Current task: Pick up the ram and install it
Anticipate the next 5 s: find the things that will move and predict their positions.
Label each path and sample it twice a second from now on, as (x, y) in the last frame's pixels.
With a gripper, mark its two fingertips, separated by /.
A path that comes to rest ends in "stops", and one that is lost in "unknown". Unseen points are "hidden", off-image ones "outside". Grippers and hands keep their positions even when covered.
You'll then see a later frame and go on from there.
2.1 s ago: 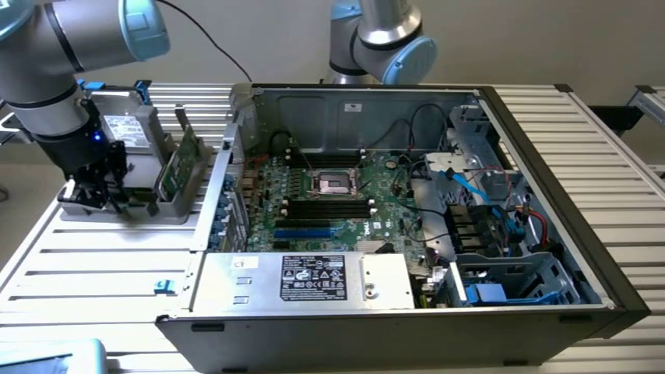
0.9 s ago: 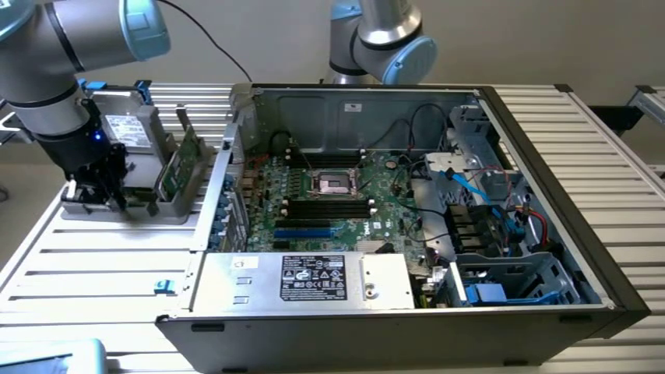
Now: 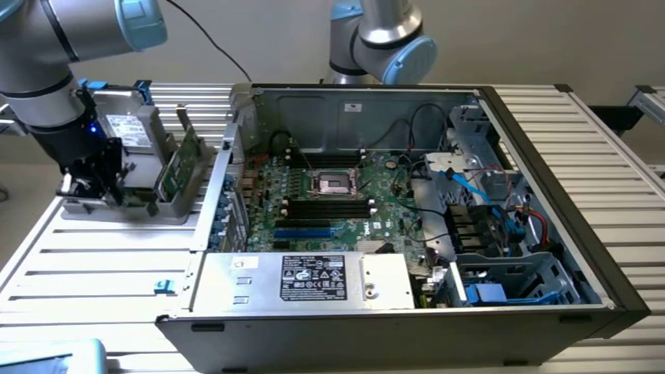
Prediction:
green RAM stick: (107, 205) (100, 195) (94, 185) (87, 177) (82, 169) (74, 159) (70, 150) (71, 145) (72, 139) (74, 133) (81, 128)
gripper: (116, 201)/(114, 203) (110, 192)/(108, 194) (103, 182)/(102, 184) (100, 177)/(98, 179) (95, 169)/(93, 171) (88, 158)/(87, 160) (83, 147)/(81, 149) (81, 139)/(80, 141) (84, 134)/(82, 136) (89, 131)/(87, 133) (96, 127)/(94, 129)

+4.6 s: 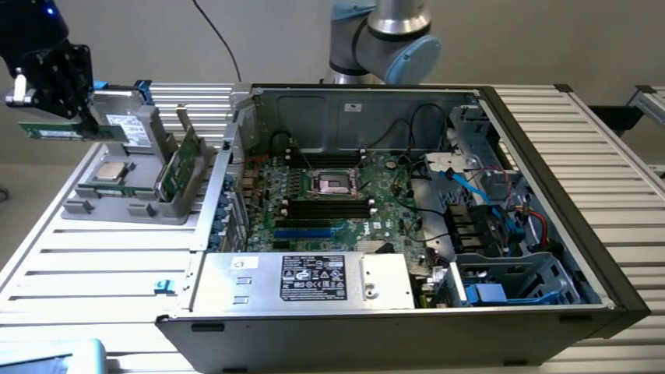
green RAM stick: (74, 132) (82, 127) (91, 123) (100, 119) (108, 114) (122, 110) (136, 106) (150, 102) (168, 102) (186, 102) (205, 102)
gripper: (90, 130)/(89, 132) (97, 126)/(96, 128) (106, 122)/(104, 124) (115, 117)/(114, 119) (125, 112)/(124, 114) (139, 108)/(137, 110) (154, 104)/(152, 106) (169, 101)/(168, 102) (187, 100)/(186, 102) (206, 99)/(205, 101) (224, 99)/(223, 101)

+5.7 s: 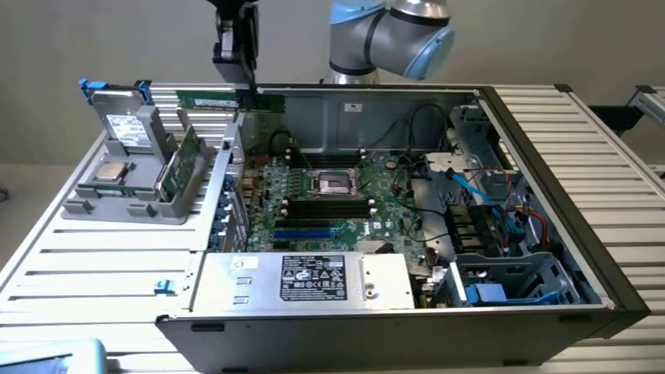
green RAM stick: (231, 102) (249, 102) (267, 102) (286, 102) (300, 102) (312, 101) (323, 101) (325, 101) (331, 104) (334, 108) (335, 110)
gripper: (249, 99)/(249, 101) (267, 99)/(267, 101) (286, 99)/(286, 101) (303, 99)/(303, 101) (320, 99)/(320, 100) (332, 97)/(332, 99) (337, 97)/(337, 99) (340, 97)/(341, 99) (347, 100)/(347, 102) (350, 103)/(350, 105) (349, 107)/(349, 109)

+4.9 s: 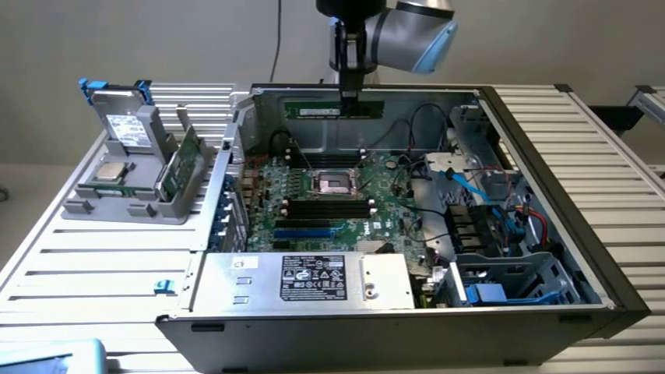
green RAM stick: (335, 110) (335, 110) (335, 111) (335, 111) (335, 112) (333, 116) (332, 122) (332, 127) (331, 132) (331, 137) (331, 142)
gripper: (349, 107)/(349, 108) (349, 108)/(349, 109) (349, 108)/(349, 109) (349, 108)/(349, 109) (349, 108)/(349, 110) (348, 113)/(348, 115) (347, 118)/(347, 120) (347, 124)/(347, 126) (346, 129)/(347, 131) (346, 133)/(346, 135) (346, 139)/(346, 140)

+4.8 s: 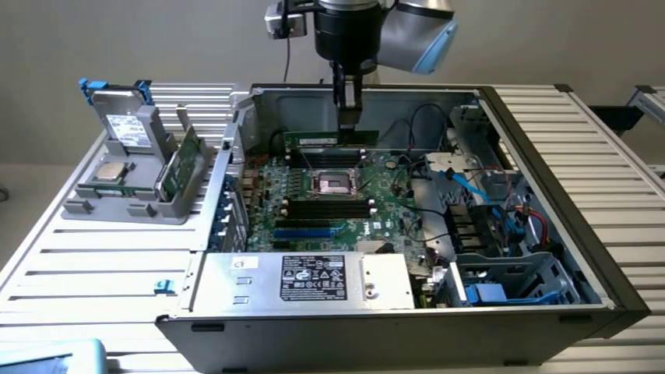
green RAM stick: (331, 139) (331, 145) (330, 152) (330, 159) (330, 164) (330, 165) (329, 168) (329, 173) (329, 178) (329, 183) (329, 187)
gripper: (346, 136)/(346, 138) (345, 142)/(345, 144) (345, 148)/(345, 150) (345, 155)/(345, 157) (344, 161)/(344, 163) (344, 162)/(344, 164) (344, 165)/(344, 167) (344, 170)/(344, 171) (343, 174)/(343, 176) (343, 181)/(343, 183) (343, 185)/(343, 187)

